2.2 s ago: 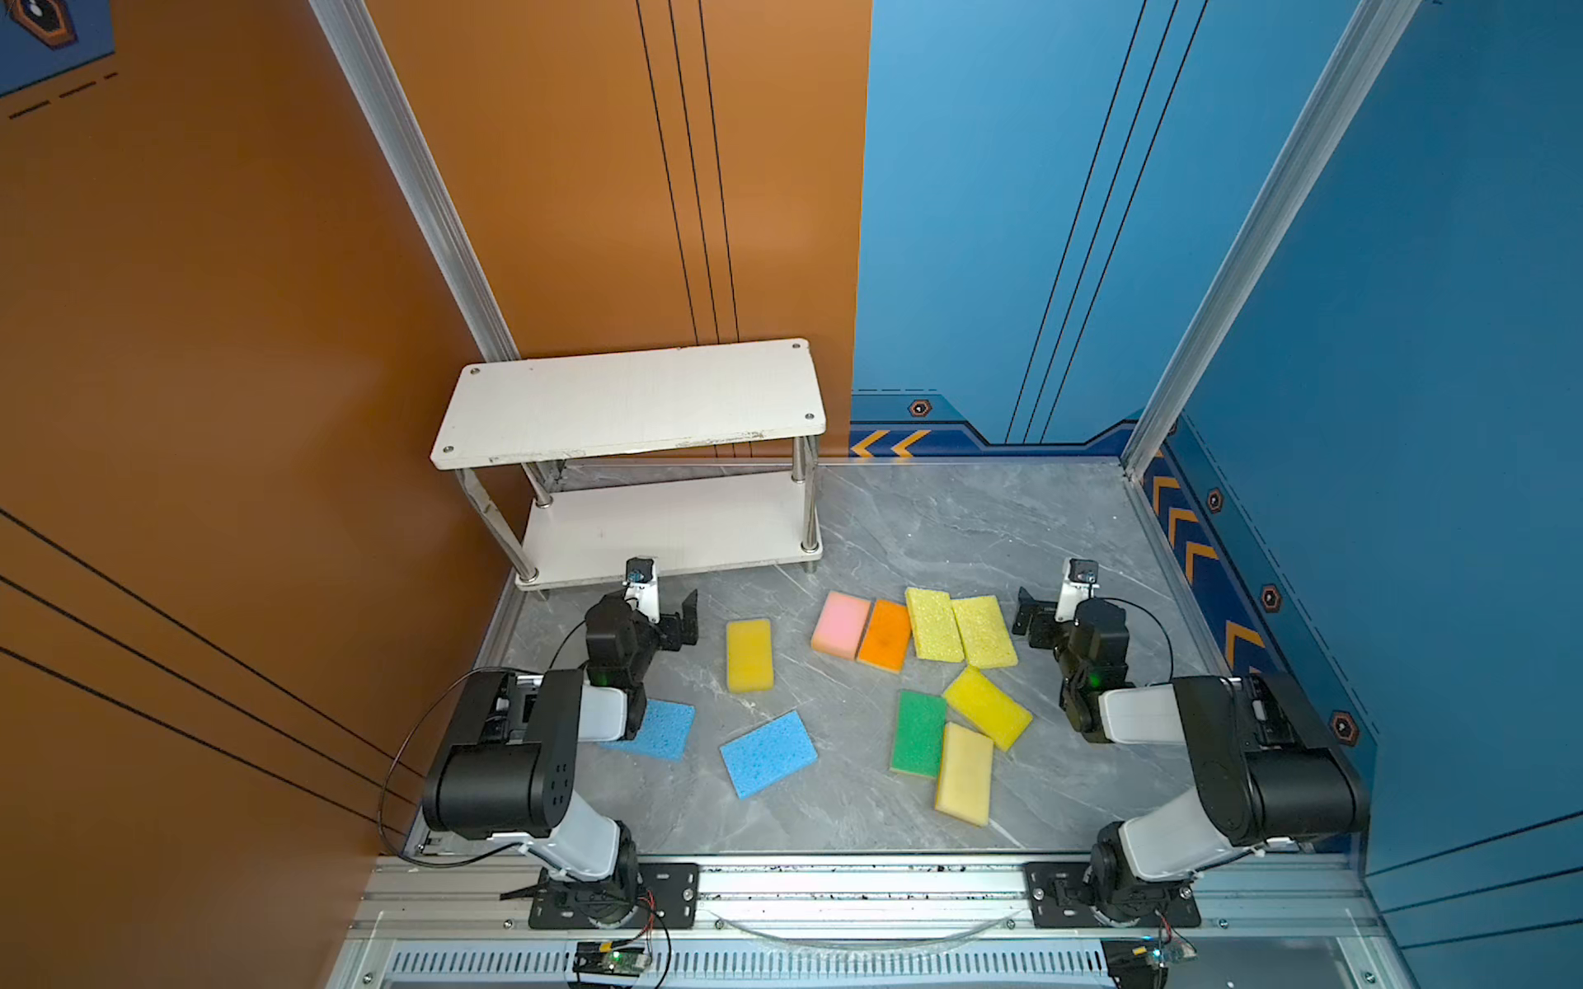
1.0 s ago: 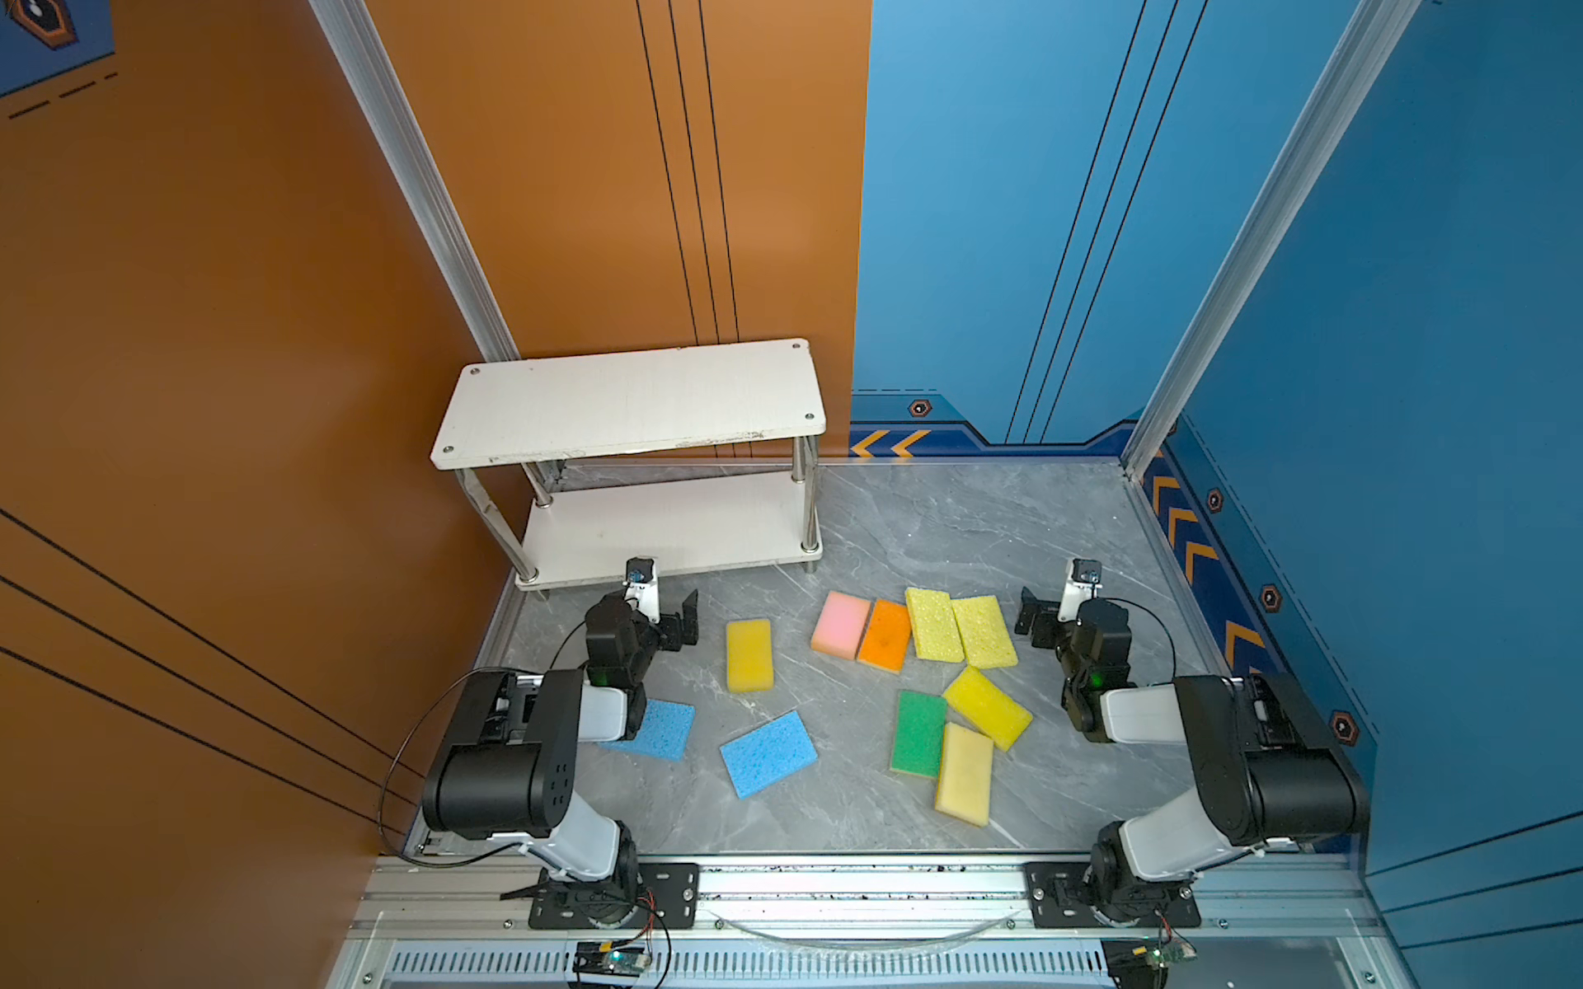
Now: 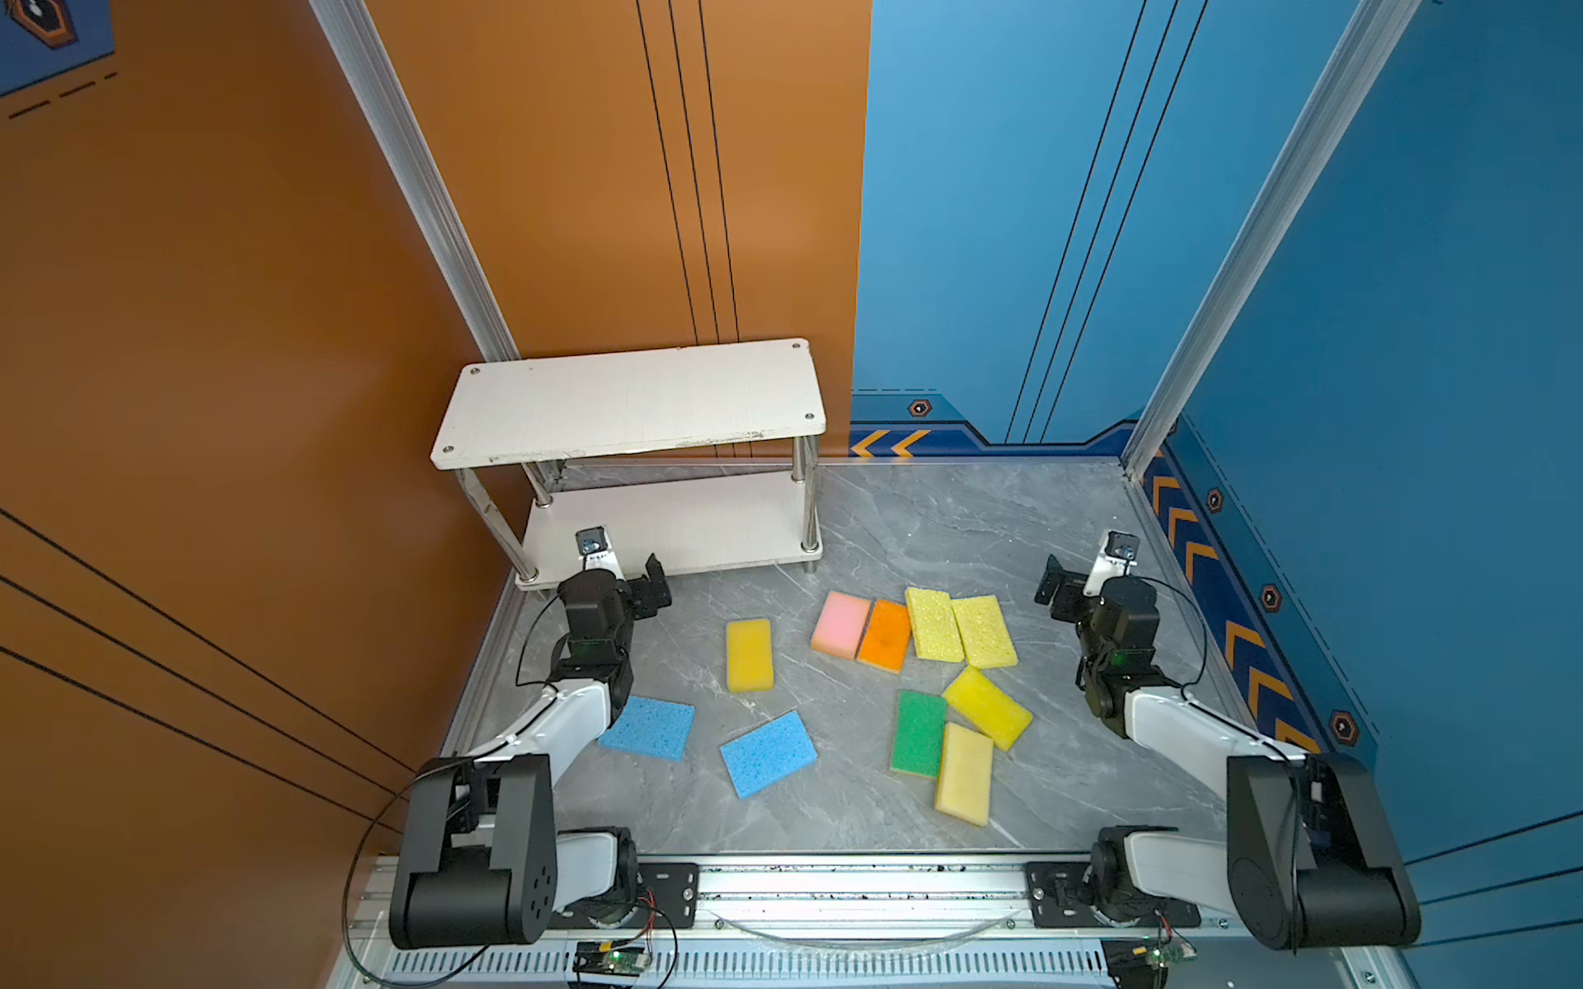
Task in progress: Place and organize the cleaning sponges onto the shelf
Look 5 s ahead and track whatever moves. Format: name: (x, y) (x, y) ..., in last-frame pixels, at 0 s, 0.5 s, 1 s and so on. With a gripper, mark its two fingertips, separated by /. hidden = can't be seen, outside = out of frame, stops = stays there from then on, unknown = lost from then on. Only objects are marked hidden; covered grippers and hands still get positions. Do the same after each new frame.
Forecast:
robot's left gripper: (591, 570)/(653, 558) (562, 580)/(620, 545) (595, 577)/(650, 544) (651, 593)/(700, 566) (666, 619)/(714, 592) (669, 625)/(715, 597) (666, 629)/(710, 599) (662, 629)/(706, 601) (662, 637)/(705, 607) (656, 643)/(700, 614) (638, 629)/(689, 603)
robot's right gripper: (1051, 559)/(1116, 572) (1076, 530)/(1140, 556) (1049, 534)/(1105, 560) (1016, 544)/(1067, 567) (954, 544)/(999, 563) (899, 489)/(938, 507) (859, 422)/(896, 443) (811, 405)/(843, 426) (793, 397)/(819, 418) (789, 389)/(805, 407) (795, 388)/(801, 398)

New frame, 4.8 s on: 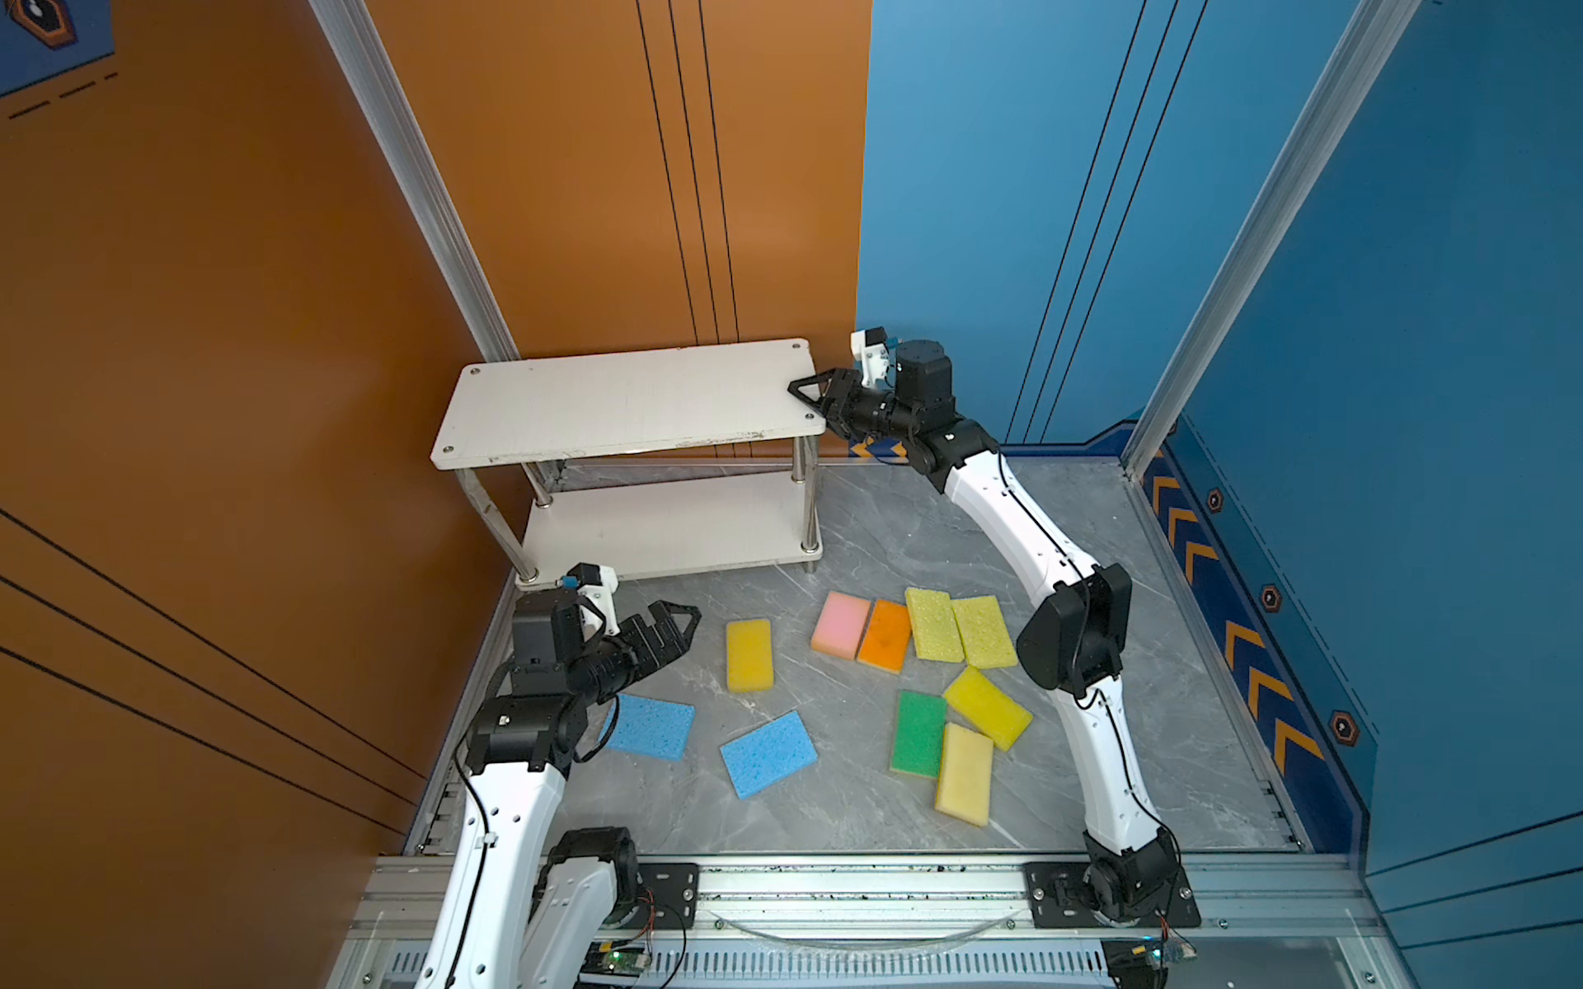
white two-tier shelf: (648, 462) (648, 462) (660, 467) (749, 465) (838, 463) (859, 462) (862, 462) (863, 462) (873, 464) (893, 467) (893, 467)
robot's left gripper: (651, 641)/(697, 613) (630, 623)/(684, 599) (609, 618)/(669, 594) (583, 611)/(647, 584) (578, 591)/(639, 562) (616, 549)/(660, 519) (652, 464)/(675, 437) (703, 463)/(703, 430) (712, 465)/(706, 434) (733, 490)/(729, 459) (681, 525)/(686, 490)
robot's right gripper: (791, 385)/(803, 400) (797, 388)/(802, 398) (813, 396)/(817, 406) (886, 403)/(890, 414) (1012, 414)/(1014, 426) (1041, 398)/(1047, 430) (1042, 402)/(1050, 435) (1046, 420)/(1056, 453) (1090, 463)/(1109, 496) (1052, 524)/(1079, 552) (1002, 579)/(1040, 596)

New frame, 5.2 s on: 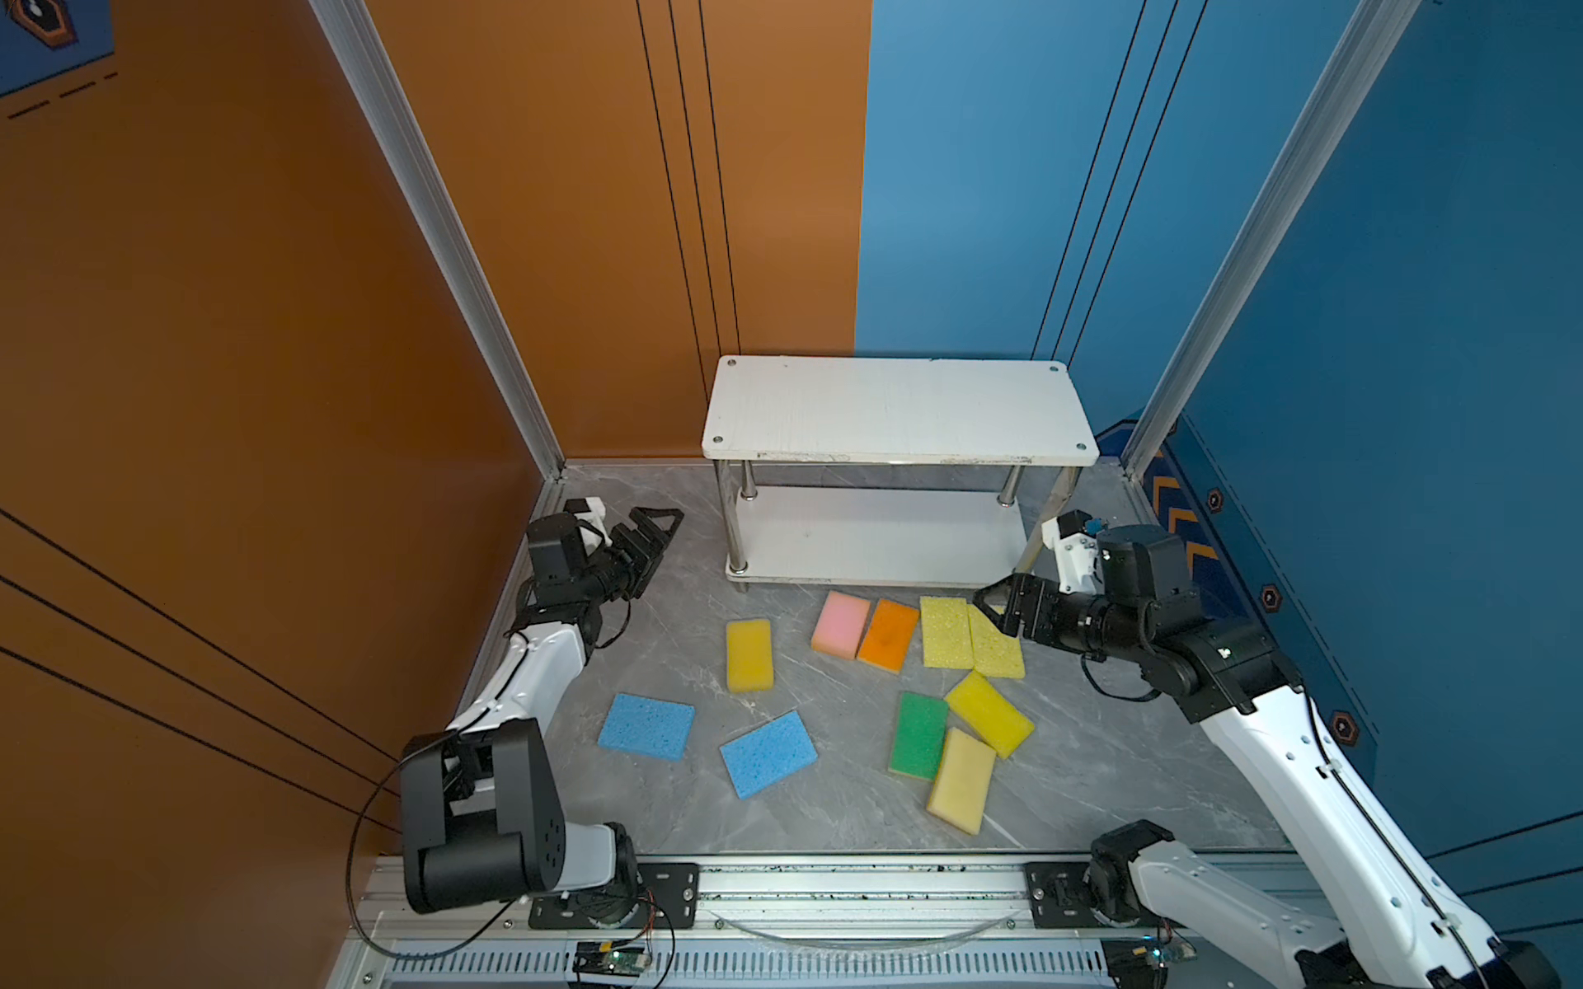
thick pale yellow sponge: (962, 779) (962, 779) (962, 779) (962, 779) (961, 779) (956, 779) (929, 750) (875, 695) (855, 686) stops
robot's left gripper: (661, 550)/(680, 511) (680, 631)/(727, 604) (764, 718)/(821, 722) (775, 718)/(832, 721) (777, 717)/(834, 720) (778, 717)/(835, 720) (779, 707)/(832, 706) (821, 687)/(860, 685) (830, 676)/(851, 673) stops
robot's right gripper: (977, 597)/(1017, 609) (947, 664)/(993, 672) (952, 744)/(1000, 752) (965, 771)/(1005, 784) (959, 776)/(991, 789) (960, 778)/(977, 785) (961, 757)/(962, 757) (885, 684)/(886, 684) (869, 678)/(870, 678) stops

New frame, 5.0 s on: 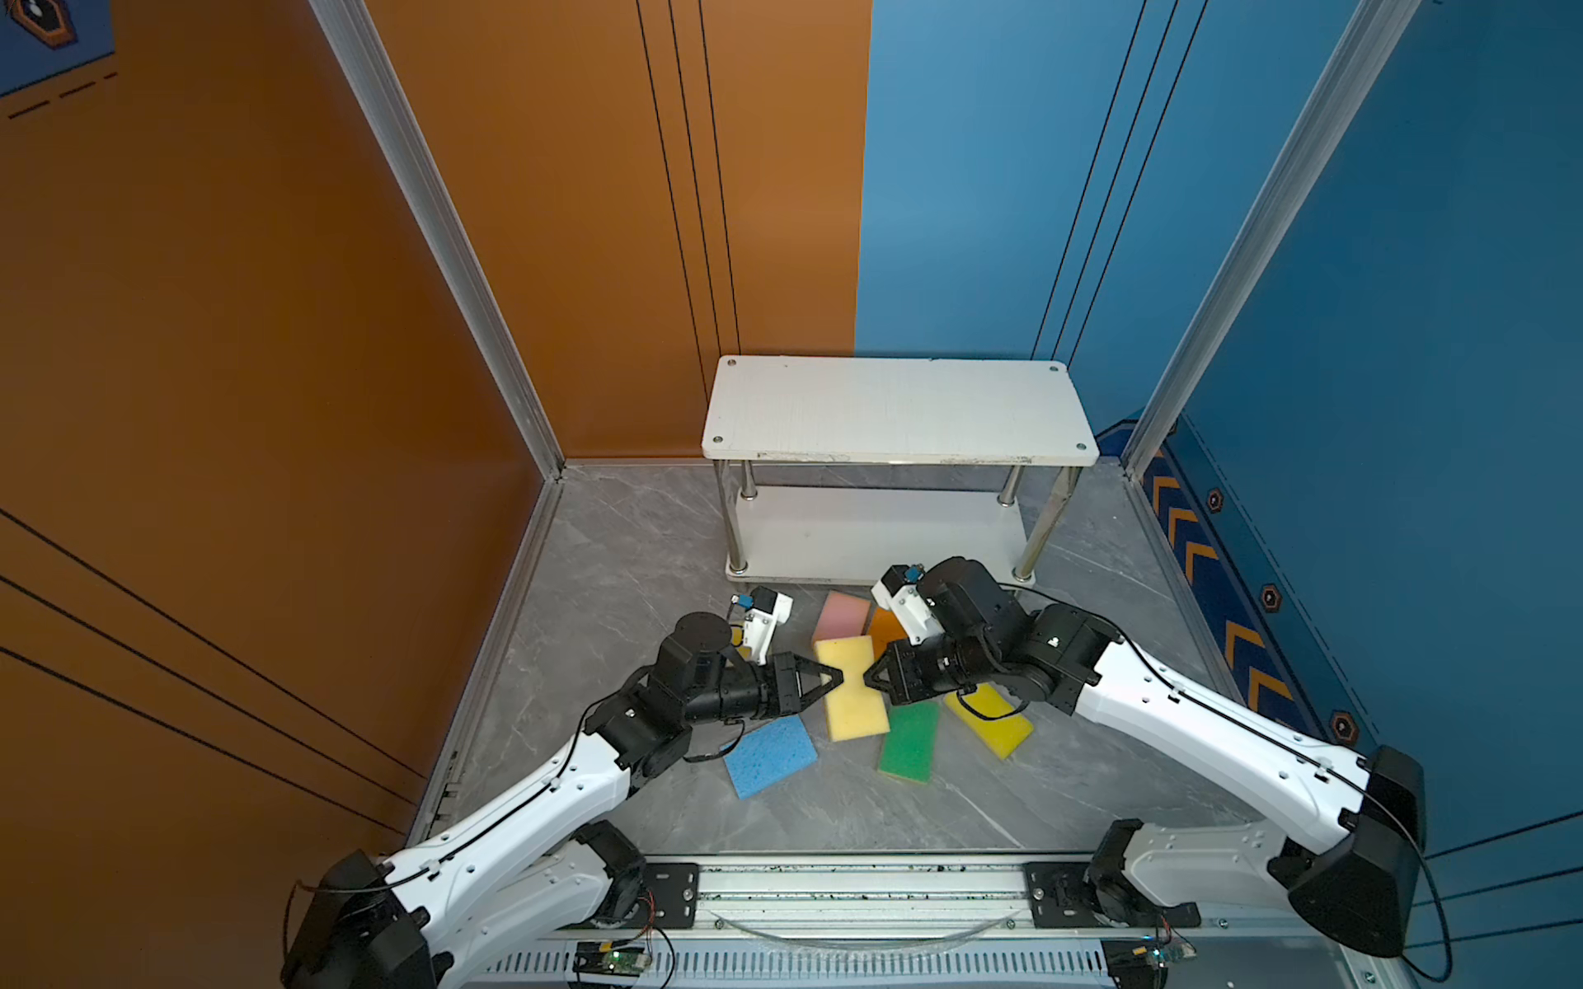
thick pale yellow sponge: (851, 687) (837, 666) (809, 618) (812, 620) (816, 622) (818, 623) (806, 561) (784, 539) (782, 559) (787, 543) (780, 530)
robot's left gripper: (835, 678)/(841, 676) (821, 654)/(825, 652) (794, 614)/(796, 610) (799, 614)/(801, 610) (803, 618)/(805, 614) (803, 619)/(805, 616) (746, 613)/(767, 597) (716, 659)/(745, 640) (704, 663)/(735, 643) stops
robot's right gripper: (866, 681)/(867, 680) (845, 669)/(874, 665) (858, 642)/(883, 646) (845, 653)/(866, 656) (845, 641)/(864, 641) (850, 647)/(851, 647) (850, 598)/(851, 597) (807, 533)/(809, 533) (807, 587)/(809, 587) (810, 566)/(811, 566) (792, 546)/(793, 547)

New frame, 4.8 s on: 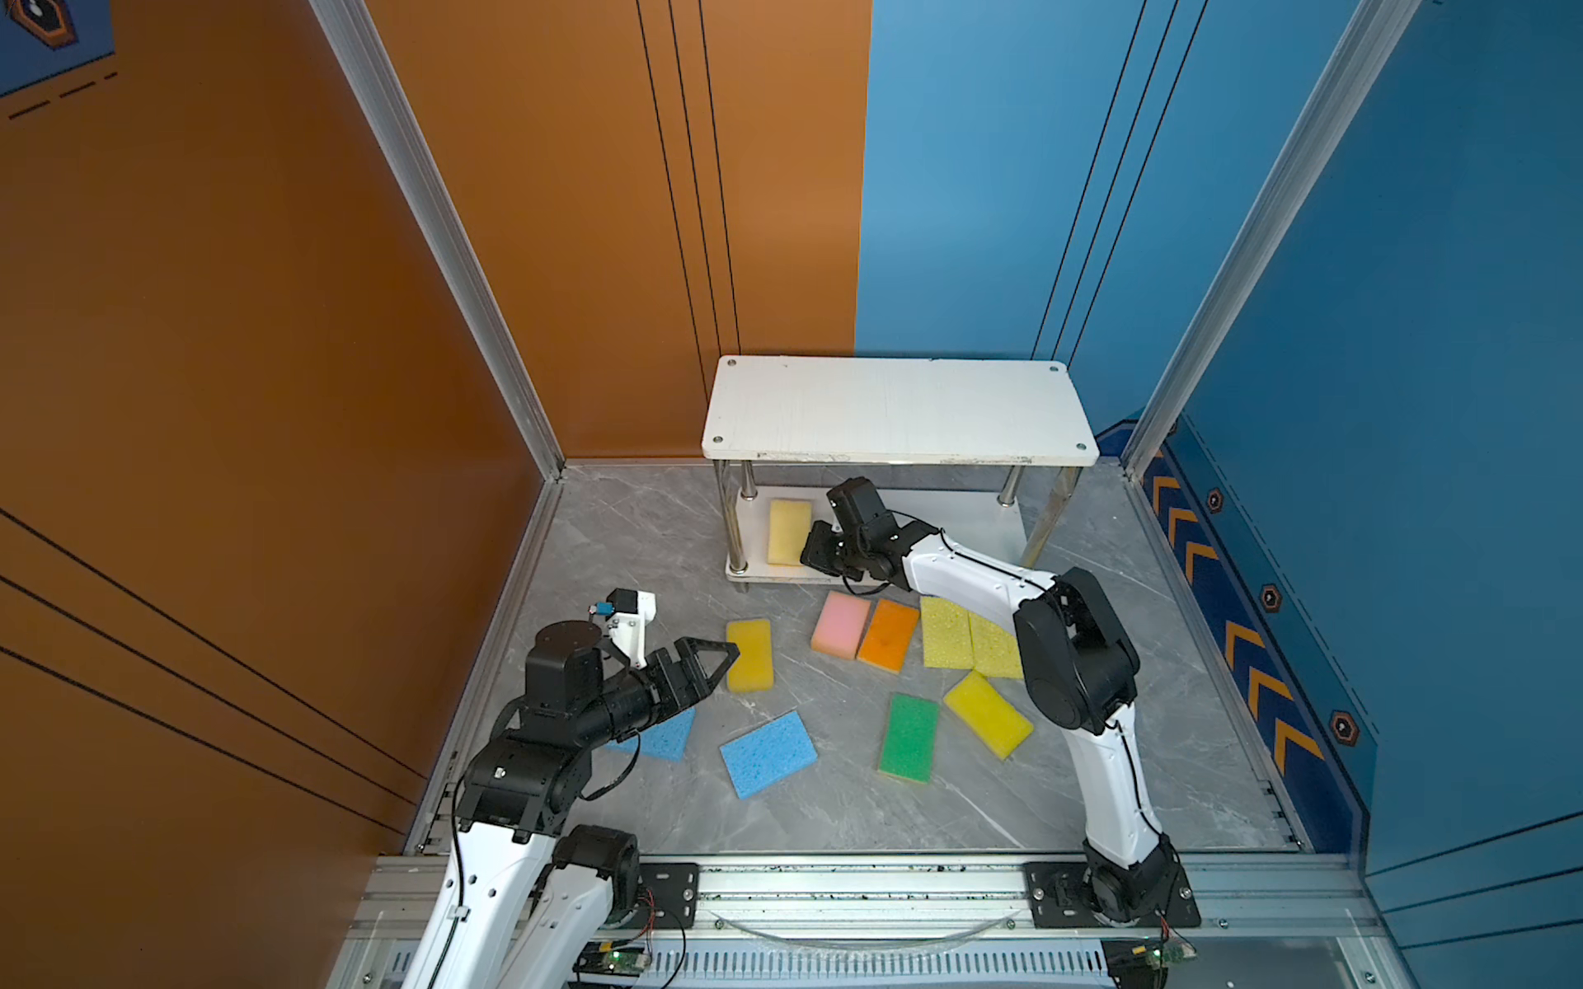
robot's left gripper: (704, 670)/(736, 650) (705, 671)/(738, 651) (705, 671)/(737, 652) (705, 672)/(737, 652) (705, 673)/(738, 653) (706, 677)/(740, 658) (761, 716)/(804, 712) (829, 744)/(869, 748) (886, 724)/(916, 731) (892, 729)/(915, 735) (894, 730)/(896, 730)
robot's right gripper: (805, 552)/(806, 553) (785, 548)/(786, 549) (788, 557)/(790, 558) (778, 550)/(792, 557) (777, 553)/(795, 562) (811, 589)/(834, 595) (868, 667)/(895, 671) (926, 707)/(955, 712) (959, 709)/(987, 720) stops

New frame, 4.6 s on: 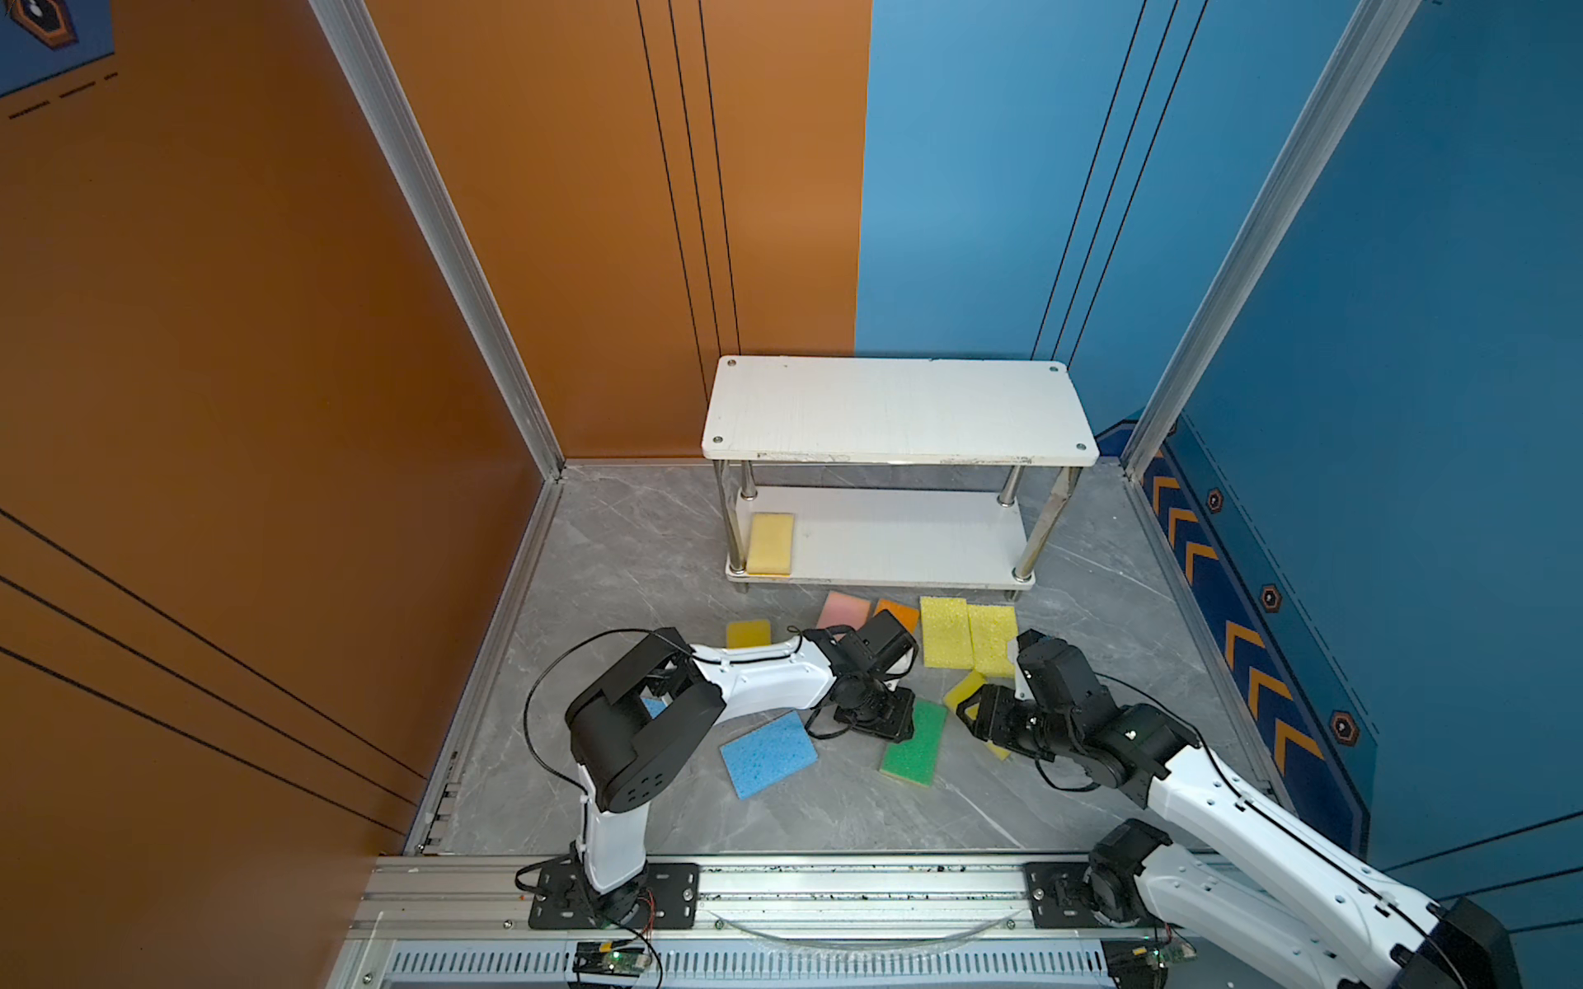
green sponge: (915, 739) (873, 709) (831, 680) (813, 669) (811, 670) (811, 669) (811, 668) (811, 668) (811, 668) (833, 626) (843, 585)
robot's left gripper: (893, 729)/(913, 735) (871, 721)/(873, 722) (805, 682)/(807, 682) (800, 670)/(802, 670) (799, 671)/(801, 670) (799, 670)/(801, 669) (799, 670)/(801, 669) (799, 670)/(801, 669) (799, 671)/(801, 670) (758, 673)/(786, 658) (723, 695)/(752, 680)
robot's right gripper: (959, 711)/(987, 722) (953, 713)/(983, 724) (896, 682)/(927, 688) (845, 677)/(875, 672) (833, 702)/(864, 690) (837, 696)/(863, 687) (832, 697)/(854, 690) (835, 698)/(849, 693) (839, 697)/(842, 696) (846, 684)/(848, 684) (864, 611)/(865, 611)

